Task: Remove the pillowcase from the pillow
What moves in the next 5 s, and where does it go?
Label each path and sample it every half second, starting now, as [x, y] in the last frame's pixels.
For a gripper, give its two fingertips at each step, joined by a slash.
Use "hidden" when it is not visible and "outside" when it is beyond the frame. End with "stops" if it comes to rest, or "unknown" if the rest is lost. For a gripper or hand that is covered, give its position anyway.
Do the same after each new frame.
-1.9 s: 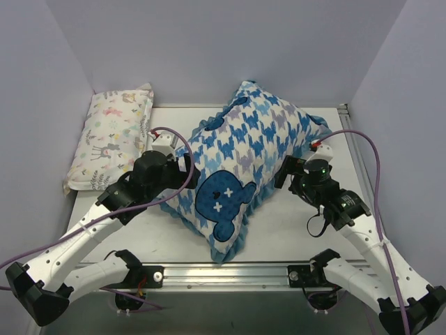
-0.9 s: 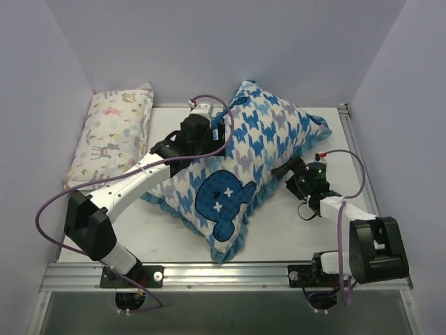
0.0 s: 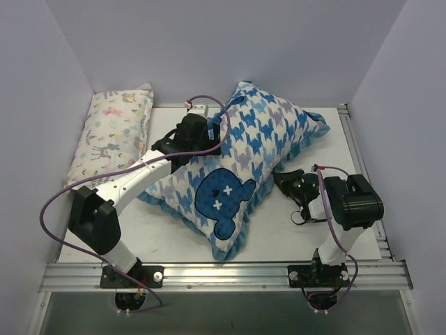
blue patterned pillowcase: [236, 165] [236, 165] [235, 165] [232, 164] [229, 163] [227, 160] [212, 144] [223, 163] [233, 169] stops
robot's left gripper: [197, 146]/[219, 146] [196, 146]/[219, 146] [196, 146]/[219, 146] [195, 139]/[218, 140] [210, 129]/[232, 131] [187, 119]/[210, 118] [149, 97]/[175, 92] [175, 137]/[199, 135] [185, 149]/[207, 146] [186, 141]/[201, 139] [193, 136]/[215, 136]
robot's right gripper: [272, 174]/[273, 175] [271, 163]/[277, 173] [263, 173]/[267, 182] [267, 171]/[268, 171] [269, 149]/[270, 149] [238, 125]/[240, 125] [215, 103]/[216, 103] [223, 124]/[224, 125] [225, 117]/[247, 122] [276, 159]/[299, 166] [296, 163]/[320, 175]

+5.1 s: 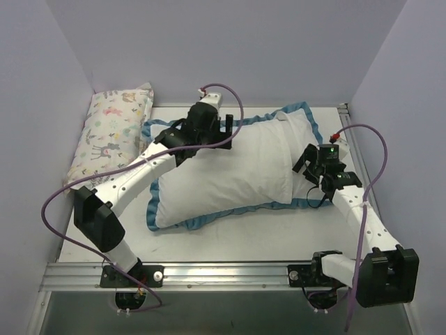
blue patterned pillowcase: [232, 168] [218, 166] [217, 165] [216, 164] [213, 163] [214, 163] [213, 161] [213, 161] [210, 161] [208, 165] [209, 172]
robot's left gripper: [208, 137]/[231, 140] [257, 149]/[280, 157] [248, 161]/[248, 161] [223, 157]/[223, 157] [228, 158]/[237, 160] [259, 147]/[282, 157] [257, 160]/[277, 169] [266, 161]/[266, 161] [258, 146]/[258, 146] [240, 142]/[240, 142] [234, 173]/[234, 173]
robot's right gripper: [297, 167]/[317, 179] [280, 171]/[282, 173] [288, 177]/[293, 180] [300, 182]/[304, 185] [288, 181]/[289, 182] [288, 180]/[289, 181] [289, 180]/[290, 181] [290, 179]/[293, 181] [295, 175]/[297, 176] [292, 175]/[293, 176] [284, 171]/[300, 179]

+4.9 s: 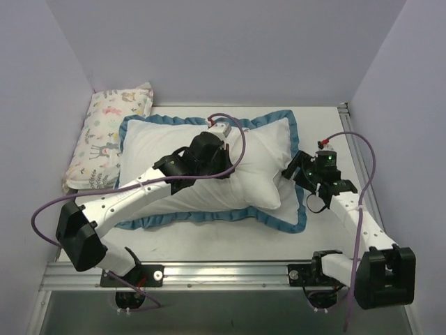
blue patterned pillowcase: [209, 171] [208, 177] [204, 188] [203, 191] [203, 191] [200, 188] [196, 185] [195, 185] [203, 182] [209, 180] [210, 179]
plain white pillow: [208, 168] [208, 174] [205, 186] [205, 189] [205, 189] [205, 186] [204, 182] [207, 180] [215, 175] [221, 173] [222, 172]
robot's left gripper: [233, 170]/[233, 170] [241, 180]/[241, 180] [236, 204]/[236, 204] [237, 206]/[237, 206] [238, 204]/[238, 204] [233, 200]/[233, 200] [227, 195]/[227, 195] [238, 171]/[238, 171] [256, 151]/[256, 151] [270, 149]/[270, 149] [272, 153]/[272, 153]
robot's right gripper: [282, 173]/[297, 181] [272, 170]/[289, 173] [302, 152]/[304, 153] [283, 155]/[297, 159] [287, 183]/[293, 185] [296, 170]/[297, 171] [276, 155]/[277, 157] [278, 127]/[280, 142] [302, 118]/[316, 134] [291, 165]/[312, 176] [282, 170]/[300, 180]

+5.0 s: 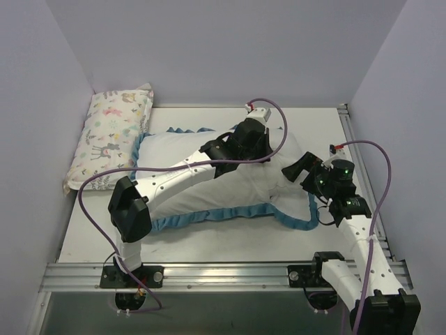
blue patterned pillowcase: [210, 179] [211, 178] [212, 179] [212, 179] [212, 179] [213, 179] [213, 173] [205, 171] [205, 171] [210, 183] [209, 187]
plain white pillow: [222, 172] [222, 170] [224, 169] [224, 169] [224, 169] [224, 169] [228, 162] [232, 155] [235, 155] [240, 170] [243, 179]
robot's left gripper: [272, 153]/[272, 153] [270, 153]/[272, 153] [198, 158]/[221, 159] [184, 183]/[202, 182] [174, 175]/[176, 175] [187, 187]/[209, 186] [183, 170]/[183, 170] [151, 159]/[151, 159] [155, 159]/[155, 159] [150, 145]/[171, 140] [193, 129]/[214, 129]
robot's right gripper: [282, 170]/[300, 180] [286, 168]/[289, 170] [298, 161]/[302, 163] [298, 159]/[301, 161] [299, 160]/[302, 162] [299, 161]/[303, 162] [300, 157]/[303, 159] [306, 152]/[309, 154] [307, 149]/[311, 151] [309, 162]/[331, 175] [286, 148]/[312, 156]

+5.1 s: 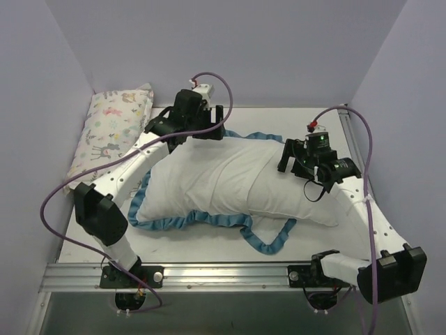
blue patterned pillowcase: [208, 188] [208, 186] [208, 185] [209, 187] [215, 187] [215, 186] [214, 181] [207, 172] [213, 176] [212, 177] [215, 180]
plain white pillow: [244, 181] [242, 181] [242, 180] [247, 180] [252, 181] [252, 181] [252, 177] [249, 169] [251, 174] [251, 174] [258, 171]
robot's left gripper: [204, 130]/[225, 132] [215, 142]/[234, 146] [218, 144]/[218, 144] [144, 129]/[144, 129] [174, 143]/[195, 142] [178, 202]/[202, 204] [182, 192]/[182, 192] [158, 173]/[158, 173] [154, 185]/[171, 179] [185, 210]/[207, 212] [205, 201]/[207, 201]
robot's right gripper: [278, 166]/[303, 172] [282, 175]/[284, 176] [284, 170]/[287, 172] [310, 167]/[312, 168] [296, 166]/[315, 173] [272, 188]/[299, 186] [282, 189]/[284, 189] [288, 168]/[290, 168] [275, 176]/[296, 175] [275, 184]/[300, 181] [269, 192]/[295, 187]

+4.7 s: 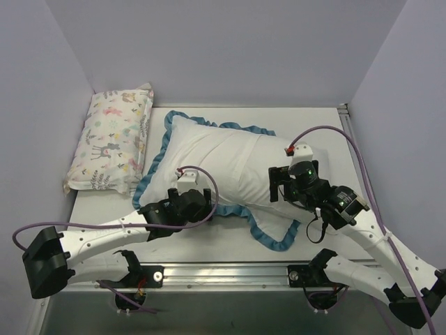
blue patterned pillowcase: [212, 177] [217, 182] [215, 190] [216, 172] [216, 176] [207, 182] [200, 182] [200, 178] [200, 178] [201, 178] [203, 179]
plain white pillow: [251, 174] [262, 168] [261, 165] [243, 153] [242, 153] [253, 157] [265, 173] [268, 190] stops
robot's left gripper: [189, 207]/[211, 208] [208, 199]/[208, 199] [221, 140]/[221, 140] [201, 143]/[201, 143] [188, 147]/[209, 147] [188, 171]/[206, 172] [191, 150]/[208, 147] [161, 152]/[182, 146] [164, 166]/[182, 160] [179, 163]/[179, 163] [172, 164]/[172, 164]
robot's right gripper: [271, 188]/[297, 183] [269, 194]/[295, 188] [288, 150]/[321, 147] [278, 172]/[304, 173] [280, 158]/[289, 159] [264, 164]/[266, 164] [219, 186]/[222, 185] [243, 169]/[270, 164] [250, 161]/[256, 160] [210, 148]/[234, 141] [275, 183]/[304, 181]

